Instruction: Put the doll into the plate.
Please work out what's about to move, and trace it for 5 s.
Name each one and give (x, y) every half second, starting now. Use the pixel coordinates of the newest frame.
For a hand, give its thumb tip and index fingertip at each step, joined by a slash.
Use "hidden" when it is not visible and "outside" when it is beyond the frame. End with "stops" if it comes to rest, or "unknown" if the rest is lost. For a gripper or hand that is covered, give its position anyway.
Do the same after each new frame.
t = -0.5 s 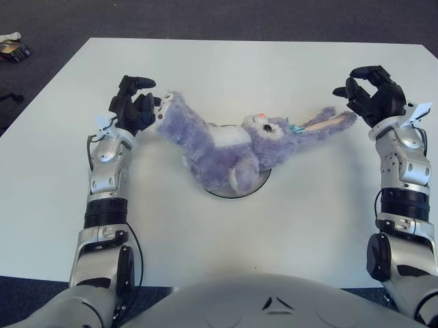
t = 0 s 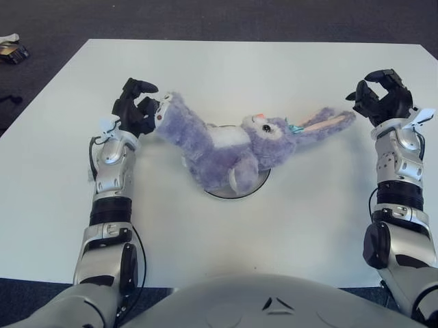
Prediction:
left robot hand: (159, 105)/(157, 90) (159, 106)/(159, 92) (158, 107)/(161, 94) (157, 109)/(163, 96) (158, 110)/(163, 99) (158, 112)/(163, 101) (158, 114)/(163, 103) (158, 114)/(164, 103) stops
right robot hand: (346, 98)/(365, 78) (346, 102)/(361, 86) (345, 105)/(356, 93) (345, 108)/(352, 101) (337, 111)/(342, 102) (330, 114)/(332, 102) (327, 115)/(329, 102) (328, 115)/(330, 102) (327, 124)/(332, 105) (326, 139)/(335, 110) (329, 142)/(339, 111)

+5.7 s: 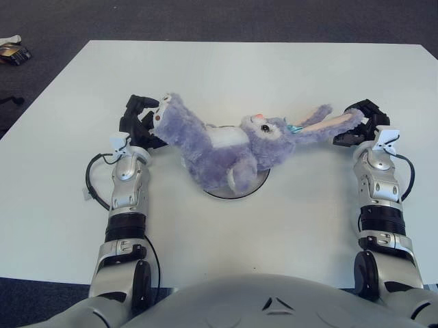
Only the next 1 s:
right robot hand: (334, 142)/(345, 111) (335, 145)/(350, 113) (337, 148)/(355, 115)

